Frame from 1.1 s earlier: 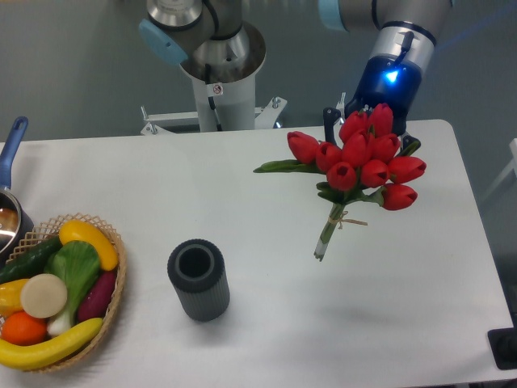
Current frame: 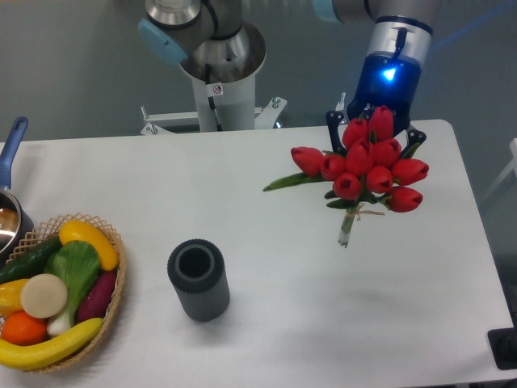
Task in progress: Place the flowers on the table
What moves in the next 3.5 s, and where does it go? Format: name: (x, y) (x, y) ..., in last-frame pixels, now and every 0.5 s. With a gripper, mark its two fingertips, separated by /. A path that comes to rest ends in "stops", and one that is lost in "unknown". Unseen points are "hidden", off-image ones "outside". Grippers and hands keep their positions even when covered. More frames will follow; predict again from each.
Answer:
red tulip bouquet: (364, 171) (347, 195) (323, 209) (311, 203) (301, 207) (294, 215) stops
gripper: (370, 193)/(347, 187) (368, 202)/(347, 198) (351, 206)/(335, 199) (341, 195)/(329, 186) (319, 193)/(309, 182) (318, 203)/(303, 186) (324, 212)/(296, 184) (348, 204)/(309, 182)

